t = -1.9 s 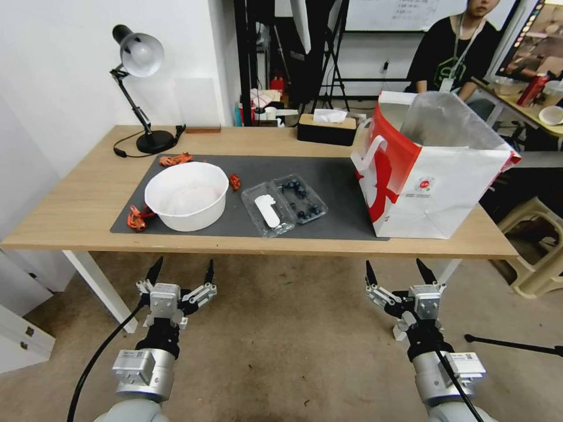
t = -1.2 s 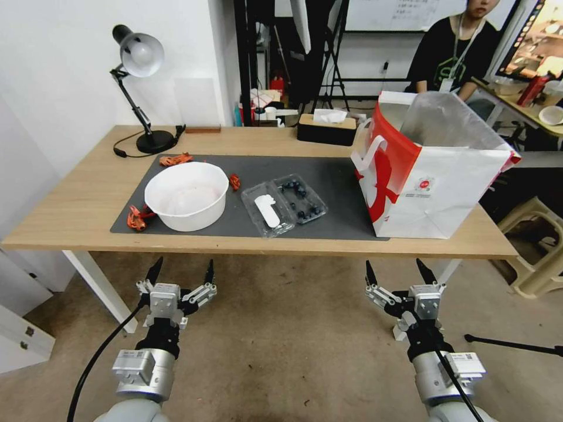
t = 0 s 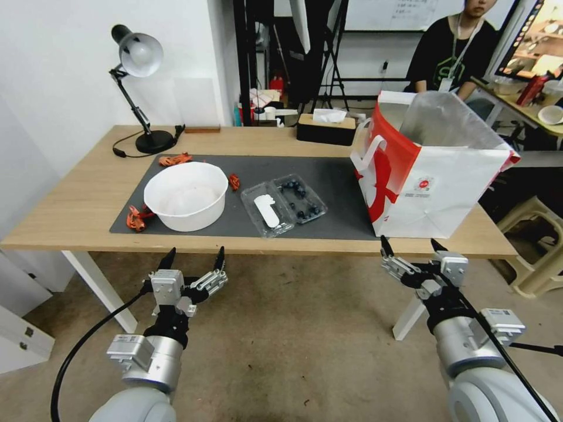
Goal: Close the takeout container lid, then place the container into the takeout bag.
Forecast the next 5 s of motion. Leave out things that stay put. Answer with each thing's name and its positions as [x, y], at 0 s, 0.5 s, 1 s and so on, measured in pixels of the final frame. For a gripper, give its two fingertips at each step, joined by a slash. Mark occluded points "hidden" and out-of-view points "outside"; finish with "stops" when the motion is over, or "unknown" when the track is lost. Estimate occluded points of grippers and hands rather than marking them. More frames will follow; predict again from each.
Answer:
clear plastic blueberry container: [284, 205] [284, 205] [284, 205] [284, 205] [284, 205] [286, 204] [291, 202] [296, 200] stops
robot's left gripper: [177, 250]/[223, 248] [174, 251]/[220, 249] [169, 254]/[214, 250] stops
robot's right gripper: [433, 242]/[385, 238] [395, 216]/[353, 217] [358, 205]/[322, 205] [350, 199]/[315, 198] [350, 202]/[316, 202] [355, 206]/[320, 207] [358, 213]/[323, 213] [358, 214]/[323, 214] [351, 188]/[314, 189] [397, 210]/[346, 220] [408, 257]/[356, 260]

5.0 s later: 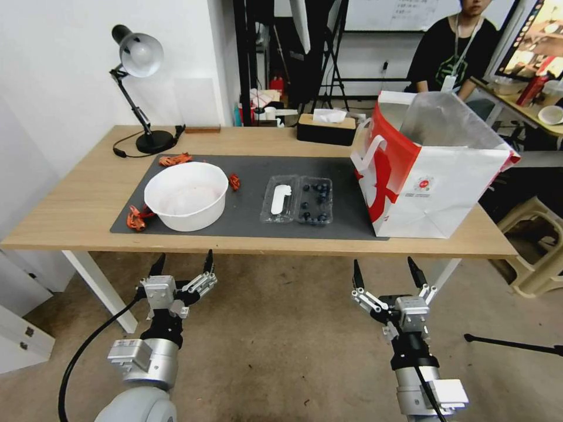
clear plastic blueberry container: [297, 200] [297, 200] [297, 200] [297, 200] [297, 200] [297, 200] [298, 199] [300, 195] [304, 192] [309, 193] [314, 194]
robot's left gripper: [167, 255]/[211, 251] [171, 252]/[216, 249] [211, 240]/[245, 234] [253, 236]/[272, 214] [281, 228]/[293, 198] [288, 227]/[299, 197] [280, 222]/[291, 192] [277, 210]/[294, 186] [284, 195]/[308, 179] [298, 188]/[322, 170] [315, 197]/[330, 173]
robot's right gripper: [408, 257]/[356, 260] [409, 260]/[357, 262] [406, 263]/[355, 264] [405, 265]/[355, 265] [414, 263]/[363, 262] [418, 261]/[367, 260] stops

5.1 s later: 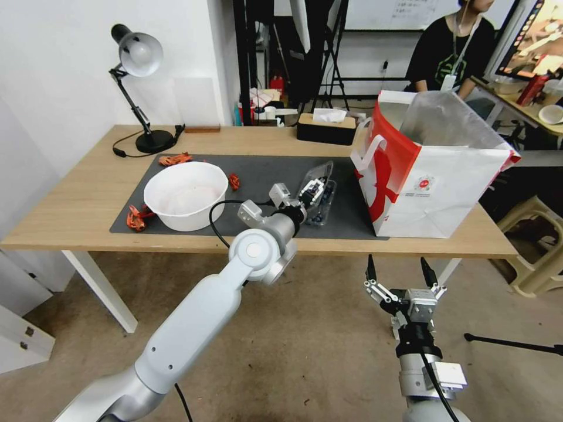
robot's left gripper: [315, 198]/[328, 177] [321, 206]/[326, 199] [323, 213]/[323, 213] [322, 213]/[322, 213] [325, 212]/[325, 212] [323, 212]/[324, 212] [322, 211]/[323, 211] [319, 210]/[320, 210] [298, 192]/[299, 191] [252, 191]/[273, 192] [200, 216]/[239, 219]
robot's right gripper: [421, 259]/[370, 257] [419, 254]/[370, 250] [412, 235]/[367, 229] [383, 228]/[350, 217] [363, 212]/[336, 197] [345, 209]/[321, 192] [336, 207]/[318, 194] [325, 204]/[320, 200] [322, 202]/[322, 202] stops

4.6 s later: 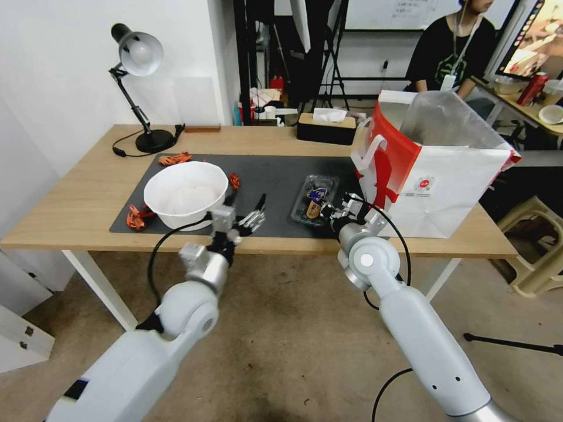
clear plastic blueberry container: [315, 200] [316, 200] [317, 200] [323, 169] [357, 109] [448, 75] [433, 130] hidden hidden hidden hidden
robot's left gripper: [241, 192]/[267, 195] [195, 218]/[234, 221] [177, 245]/[217, 245] [171, 248]/[211, 248] [165, 248]/[206, 247] [169, 245]/[209, 245] [169, 246]/[210, 245] [167, 246]/[208, 246] stops
robot's right gripper: [322, 201]/[322, 201] [323, 200]/[323, 200] [326, 199]/[326, 199] [322, 179]/[322, 179] [365, 98]/[365, 97] [476, 66]/[475, 66] [474, 105]/[459, 98] [463, 68]/[436, 48] [396, 158]/[351, 174] [413, 220]/[364, 228] [405, 246]/[360, 249]

